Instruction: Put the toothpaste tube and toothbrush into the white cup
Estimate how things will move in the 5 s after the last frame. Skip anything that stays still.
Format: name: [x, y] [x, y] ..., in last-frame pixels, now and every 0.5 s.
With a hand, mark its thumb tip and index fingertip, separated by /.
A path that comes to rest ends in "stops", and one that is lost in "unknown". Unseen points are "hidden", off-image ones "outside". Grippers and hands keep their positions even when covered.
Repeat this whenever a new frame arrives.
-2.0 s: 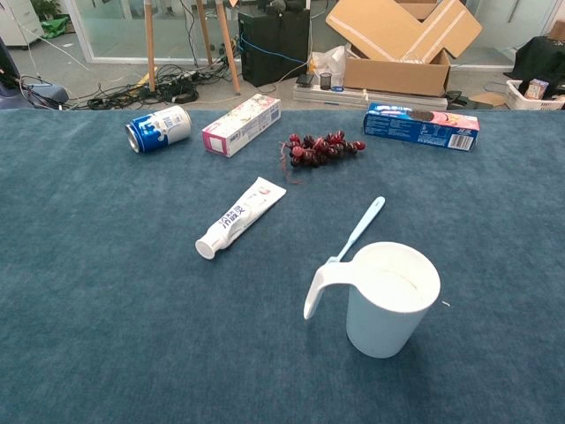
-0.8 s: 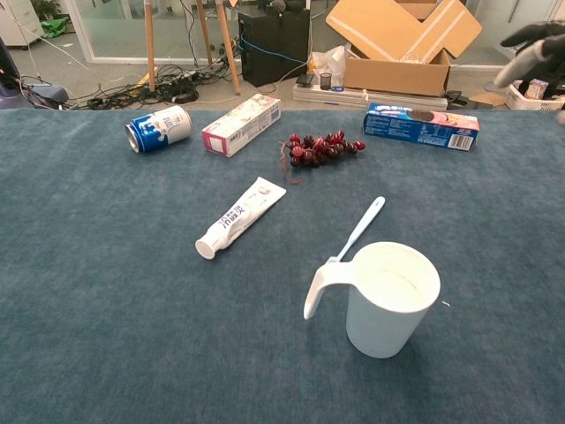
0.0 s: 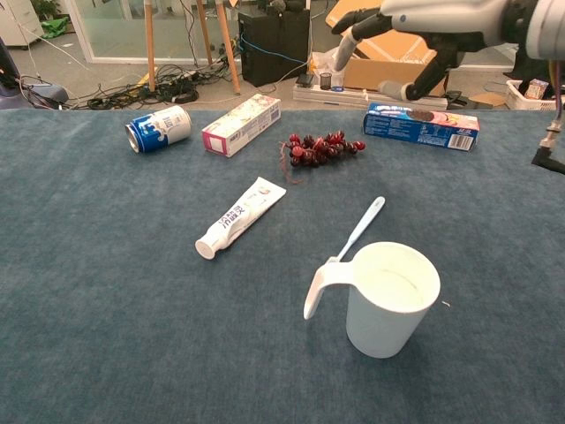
white toothpaste tube: [241, 216] [241, 216] [241, 216] [241, 216] [241, 216] [241, 216] [245, 218] [286, 232] [295, 235] stops
five-fingered robot hand: [380, 87]/[337, 69] [320, 109]/[283, 96] [294, 140]/[261, 129] [278, 166]/[246, 158] [267, 188]/[237, 183] [262, 201]/[231, 197] [256, 201]/[236, 210] [261, 194]/[263, 216] [266, 193]/[260, 210] [294, 224]/[264, 215] [300, 227]/[267, 218]

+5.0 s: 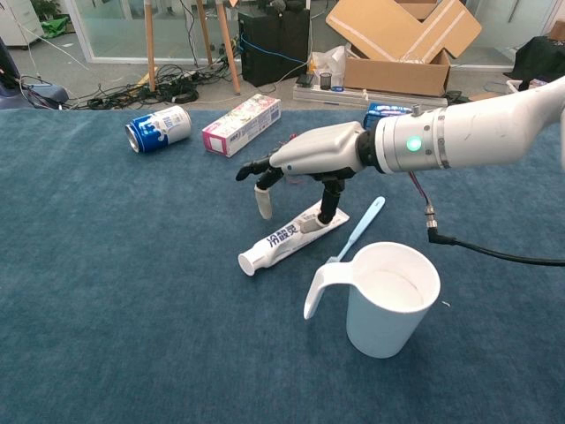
white toothpaste tube: [295, 235] [295, 235] [296, 236] [299, 231] [300, 204] [302, 165] [321, 113] [371, 70] [422, 110] [440, 157] [439, 181]
five-fingered robot hand: [300, 227]/[267, 218] [295, 249]/[264, 237] [293, 254]/[269, 240] [291, 245]/[278, 233] [293, 211]/[281, 196] [302, 167]/[287, 149] [328, 108]/[310, 86] [391, 52]/[369, 29] [444, 95]/[412, 71] [462, 143]/[428, 122] [455, 170]/[423, 152]

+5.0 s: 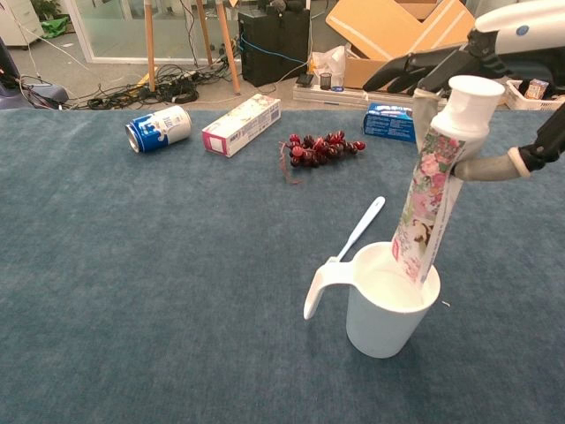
white toothpaste tube: [439, 181] [425, 217] [413, 243] [401, 258] [389, 264] [380, 268] [372, 271] [369, 271] [363, 269] [371, 272] [371, 272]
five-fingered robot hand: [455, 170]/[423, 152] [441, 204]/[413, 187] [428, 230]/[402, 214] [412, 249]/[388, 234] [397, 258]/[374, 245] [383, 269]/[361, 251] [377, 272]/[355, 254] [379, 270]/[354, 251] [384, 270]/[354, 249] [391, 263]/[358, 243] [405, 248]/[366, 230]

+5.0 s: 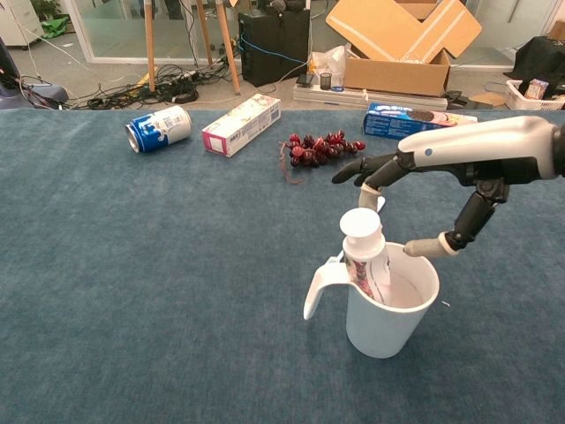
five-fingered robot hand: [405, 248]/[366, 230] [433, 189]/[398, 178] [438, 168]/[410, 159] [407, 186]/[379, 178] [389, 206]/[361, 200] [378, 227]/[350, 220] [369, 236]/[339, 230] [368, 240]/[338, 233] stops

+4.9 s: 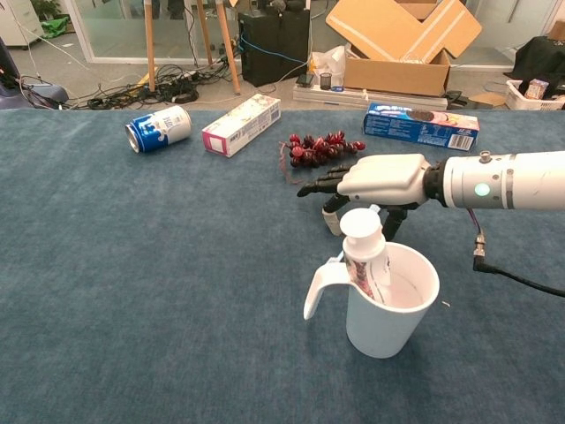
light blue toothbrush: [357, 232] [359, 234] [360, 218] [364, 172] [380, 116] [419, 90] [423, 91] [418, 113] [411, 139] [406, 159] [406, 172]
five-fingered robot hand: [365, 243]/[338, 235] [363, 238]/[350, 231] [361, 223]/[351, 216] [365, 177]/[360, 170] [384, 123]/[376, 113] [427, 104]/[417, 98] [431, 107]/[417, 109] [426, 131]/[409, 131] [419, 153]/[401, 153] [414, 170]/[397, 169] [412, 180]/[396, 180]

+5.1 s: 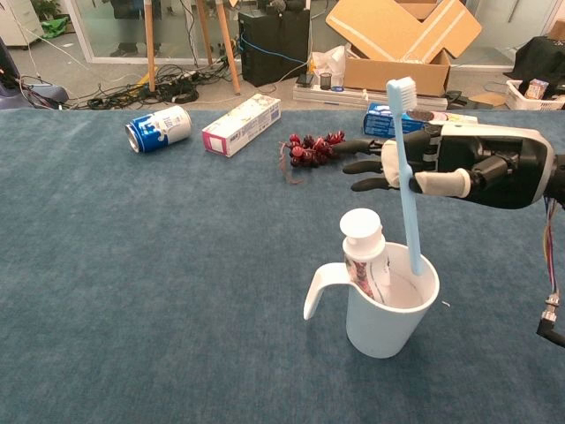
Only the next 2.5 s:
light blue toothbrush: [405, 175] [403, 193] [378, 254] [367, 251] stops
five-fingered robot hand: [411, 183]/[395, 183] [410, 204]/[390, 203] [421, 198]/[391, 193] [475, 189]/[435, 176] [541, 173]/[496, 147] outside

